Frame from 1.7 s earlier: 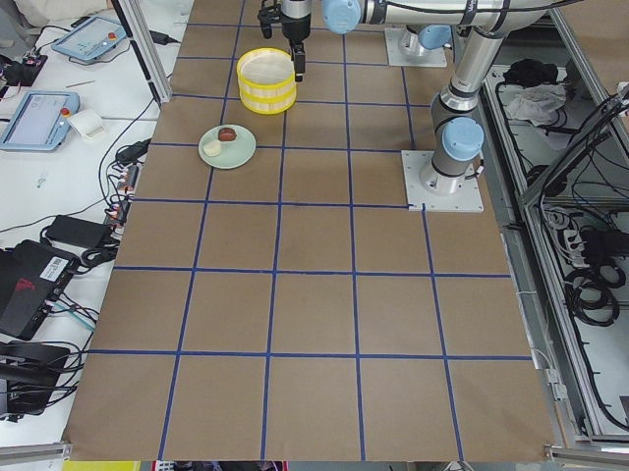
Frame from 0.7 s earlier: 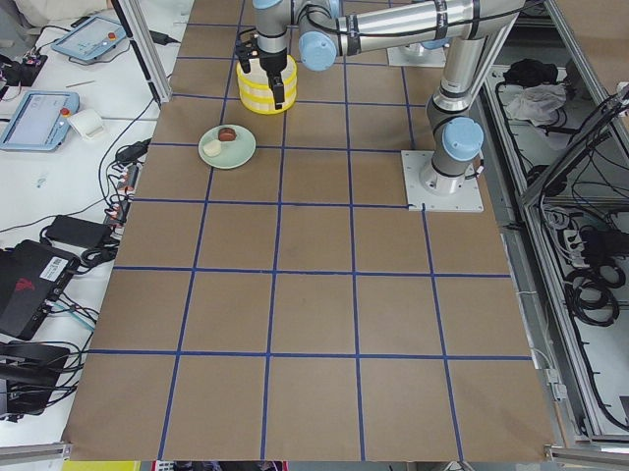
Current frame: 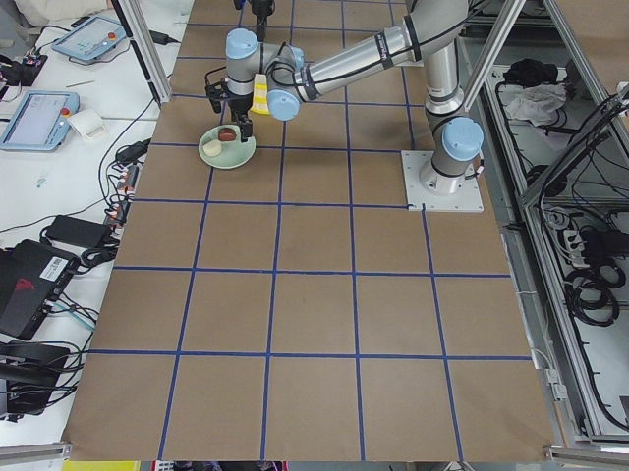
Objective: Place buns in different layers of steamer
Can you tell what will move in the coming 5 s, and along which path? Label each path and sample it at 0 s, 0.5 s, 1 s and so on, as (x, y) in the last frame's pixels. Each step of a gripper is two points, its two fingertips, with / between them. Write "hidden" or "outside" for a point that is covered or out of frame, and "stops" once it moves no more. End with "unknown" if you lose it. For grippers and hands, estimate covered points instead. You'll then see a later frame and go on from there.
white bun: (212, 148) (212, 148) (212, 148) (212, 148) (212, 148) (213, 150) (214, 149) (221, 124) (229, 98) (239, 81) (253, 79)
yellow steamer layer: (266, 73) (266, 73) (266, 73) (266, 69) (266, 54) (269, 36) (271, 19) stops
robot's left gripper: (245, 140)/(236, 121) (228, 147)/(220, 127) (218, 151)/(209, 131) (218, 156)/(208, 136) (220, 160)/(210, 141) (221, 161)/(211, 142) (220, 158)/(215, 149) (220, 144)/(217, 140) (226, 110)/(225, 107) (247, 80)/(246, 78) (265, 79)/(264, 77)
robot's right gripper: (261, 48)/(264, 37) (263, 63)/(265, 52) (264, 62)/(265, 56) (267, 55)/(267, 53) (268, 38)/(268, 37) (269, 9)/(269, 8) stops

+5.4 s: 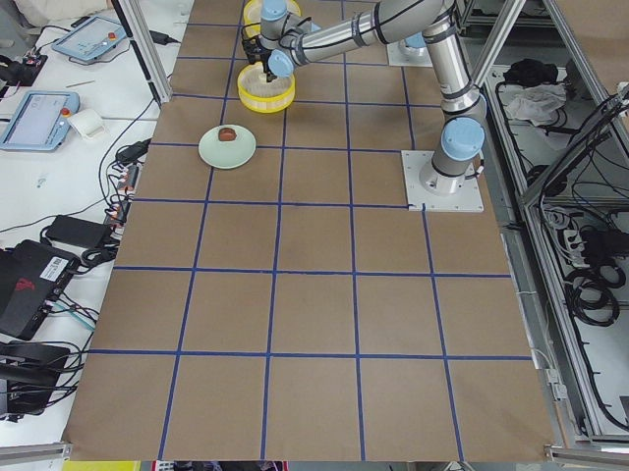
yellow steamer layer: (271, 18) (271, 18) (271, 20) (268, 28) (266, 48) (264, 66) (265, 70) stops
robot's left gripper: (268, 81)/(266, 76) (271, 80)/(263, 62) (268, 82)/(261, 63) (259, 104)/(255, 86) (244, 123)/(244, 105) (229, 136)/(233, 118) (223, 143)/(227, 125) (225, 146)/(226, 129) (225, 147)/(226, 130) (223, 145)/(224, 127) (228, 148)/(227, 130)
robot's right gripper: (271, 6)/(271, 5) (271, 6)/(271, 5) (271, 6)/(271, 5) (270, 17)/(270, 15) (269, 38)/(270, 37) (267, 53)/(268, 52) (270, 56)/(271, 55) (271, 56)/(271, 55) (272, 57)/(272, 56) (272, 58)/(273, 56) (267, 53)/(271, 43)

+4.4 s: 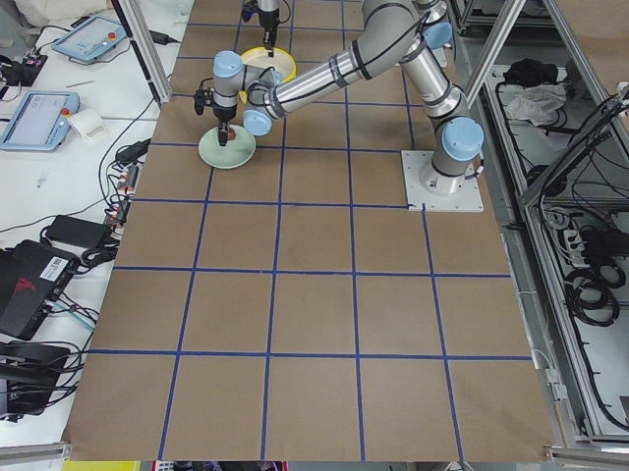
brown bun: (227, 134) (228, 136) (228, 138) (231, 131) (237, 103) (244, 74) (250, 63) (255, 66) (260, 68) stops
yellow toy corn cob: hidden hidden hidden hidden hidden hidden hidden hidden (9, 35) (25, 46) (44, 60)
robot's left gripper: (223, 145)/(224, 127) (227, 148)/(227, 130) (229, 148)/(228, 131) (229, 142)/(229, 138) (230, 127)/(230, 125) (240, 87)/(239, 85) (255, 56)/(254, 54) (260, 64)/(259, 62) (265, 69)/(259, 53) (267, 75)/(262, 57) (273, 98)/(269, 80)
robot's right gripper: (272, 57)/(273, 56) (268, 55)/(271, 46) (271, 21)/(274, 10) outside stops

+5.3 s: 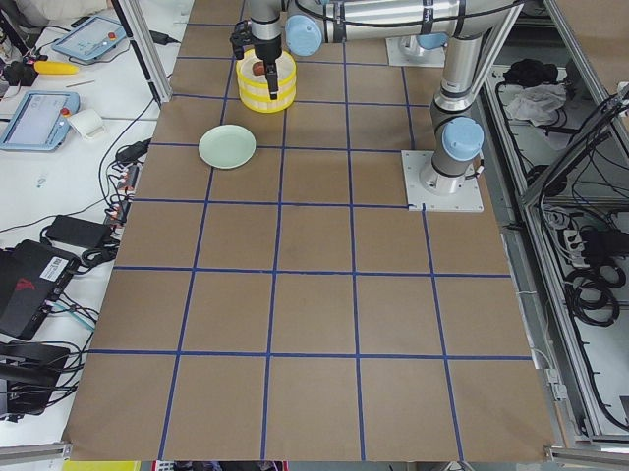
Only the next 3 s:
robot's left gripper: (274, 100)/(271, 82) (279, 92)/(275, 73) (285, 80)/(282, 61) stops

